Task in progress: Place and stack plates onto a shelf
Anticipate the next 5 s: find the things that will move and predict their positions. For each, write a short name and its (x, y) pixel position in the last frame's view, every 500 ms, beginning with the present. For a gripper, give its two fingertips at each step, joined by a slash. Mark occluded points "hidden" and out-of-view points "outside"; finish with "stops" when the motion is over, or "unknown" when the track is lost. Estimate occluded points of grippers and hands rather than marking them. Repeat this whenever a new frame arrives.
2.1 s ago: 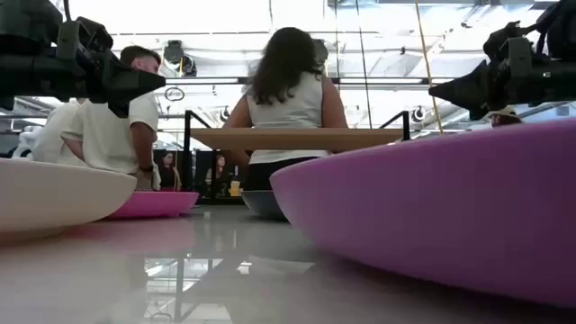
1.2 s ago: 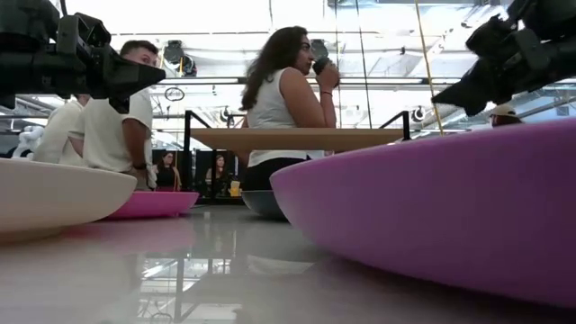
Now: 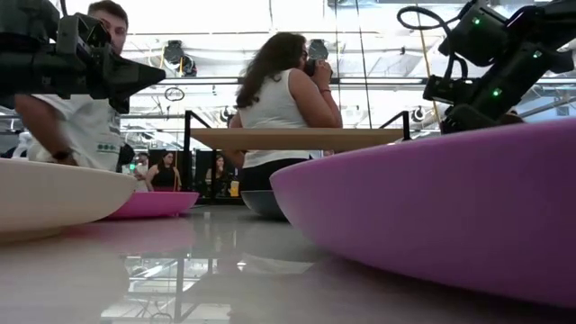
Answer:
robot's left gripper: (166, 76)/(166, 76) (166, 76)/(166, 76) (166, 76)/(166, 76) (166, 76)/(166, 76) (165, 60)/(165, 60) (161, 37)/(161, 37) (159, 34)/(159, 34) (161, 42)/(161, 42) stops
robot's right gripper: (428, 160)/(428, 158) (435, 166)/(436, 163) (435, 167)/(436, 166) (435, 167)/(436, 166) (436, 168)/(437, 167) (449, 180)/(450, 179) (460, 199)/(461, 196) (452, 173)/(452, 173) (424, 96)/(424, 96) (393, 70)/(393, 70) (350, 65)/(350, 65)

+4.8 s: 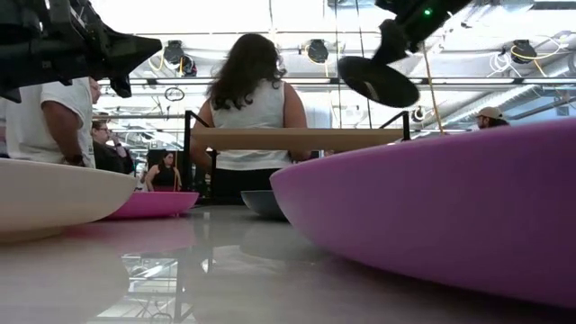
black plate: (378, 82) (356, 107) (344, 120) stops
robot's left gripper: (162, 46)/(162, 46) (162, 45)/(162, 45) (162, 47)/(162, 46) (162, 46)/(162, 46) (162, 46)/(162, 46) (162, 46)/(162, 46) (160, 45)/(160, 45) (161, 49)/(161, 49) (161, 49)/(161, 49) (168, 70)/(165, 61) (172, 63)/(170, 55)
robot's right gripper: (368, 65)/(368, 65) (340, 95)/(340, 95) (346, 123)/(346, 123) (349, 102)/(350, 100) (344, 32)/(340, 37) outside/(373, 4) outside/(374, 8) outside/(374, 8) outside/(374, 8) outside/(374, 8) outside/(383, 5)

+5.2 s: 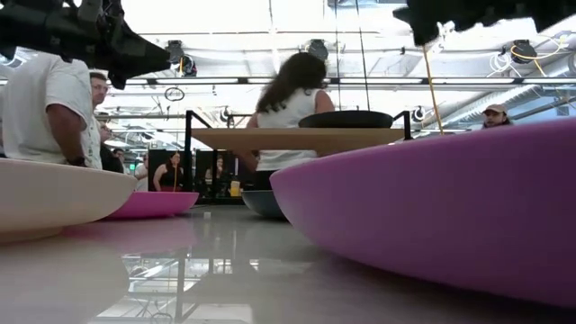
robot's left gripper: (173, 67)/(172, 59) (180, 76)/(180, 69) (175, 77)/(175, 70) (171, 94)/(172, 88) (158, 127)/(159, 123) (140, 166)/(142, 166) (141, 185)/(143, 188) (145, 185)/(149, 187) (150, 184)/(155, 185) stops
robot's right gripper: (414, 7)/(401, 18) (439, 0)/(424, 12) (441, 9)/(425, 21) (442, 8)/(426, 20) (442, 14)/(426, 26) (441, 12)/(426, 24) (441, 11)/(426, 23) (441, 12)/(426, 23) (441, 12)/(426, 23) (441, 10)/(426, 22) outside

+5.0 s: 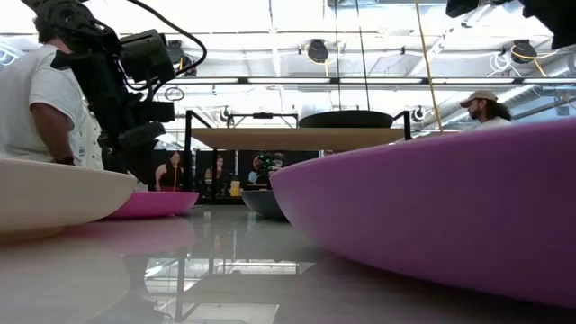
purple plate: hidden hidden (132, 187) (128, 159) (184, 62) (299, 62) (343, 92) (345, 107) (343, 113) stops
robot's left gripper: (150, 184)/(155, 185) (143, 198)/(148, 201) (143, 208)/(144, 209) (154, 153)/(154, 153) (210, 47)/(210, 47) (326, 51)/(326, 51) (349, 90)/(350, 91) (343, 83)/(348, 86) outside outside outside
robot's right gripper: outside outside outside/(441, 3) outside/(441, 5) (461, 12)/(442, 25) (462, 12)/(447, 23) (473, 3)/(457, 15) (473, 3)/(457, 15) (465, 41)/(453, 51) (469, 133)/(459, 137) (458, 173)/(452, 173)

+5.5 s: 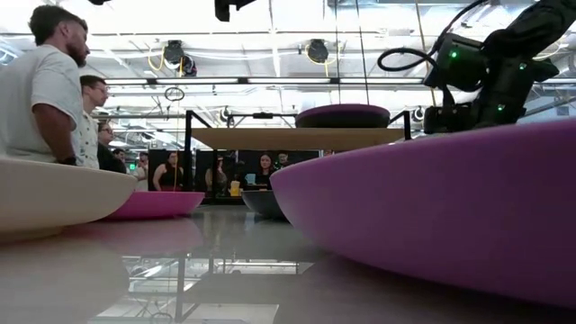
pink plate: hidden hidden hidden (473, 90) (415, 92) (358, 95) (340, 102) (343, 107) stops
dark gray plate: (301, 204) (264, 205) stops
robot's left gripper: outside outside outside outside outside outside outside outside (262, 54)/(268, 40) (198, 130)/(204, 127) (164, 186)/(173, 185)
robot's right gripper: (456, 191)/(453, 190) (455, 190)/(455, 190) (454, 168)/(454, 168) (433, 75)/(433, 75) (388, 23)/(388, 23) (360, 67)/(360, 67) (367, 103)/(367, 103) (373, 35)/(375, 41) outside/(418, 9) (416, 46)/(413, 55) (426, 39)/(418, 51)

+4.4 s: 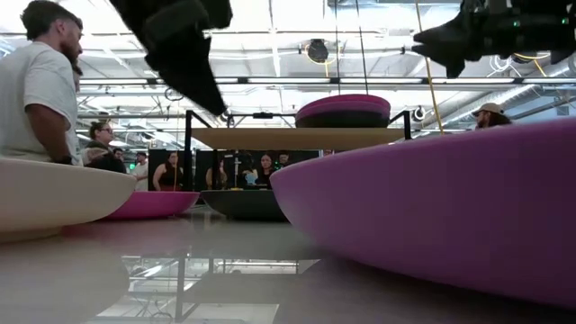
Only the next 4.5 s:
pink plate: (146, 204) (146, 204) (146, 203) (148, 201) (191, 119) (272, 47) (319, 62) (333, 93) (339, 103) (342, 107)
robot's left gripper: (220, 116)/(224, 113) (167, 182)/(175, 180) (170, 185)/(181, 183) (157, 212)/(164, 216) (177, 119)/(178, 119) outside (315, 63)/(316, 63) (331, 77)/(332, 78) (320, 34)/(327, 34) outside
robot's right gripper: (416, 38)/(413, 48) (425, 42)/(417, 53) (428, 39)/(419, 50) (427, 44)/(419, 54) (427, 44)/(419, 54) (426, 41)/(418, 52) (422, 35)/(415, 45) (421, 36)/(415, 46) (426, 25)/(417, 36) (421, 12)/(412, 24)

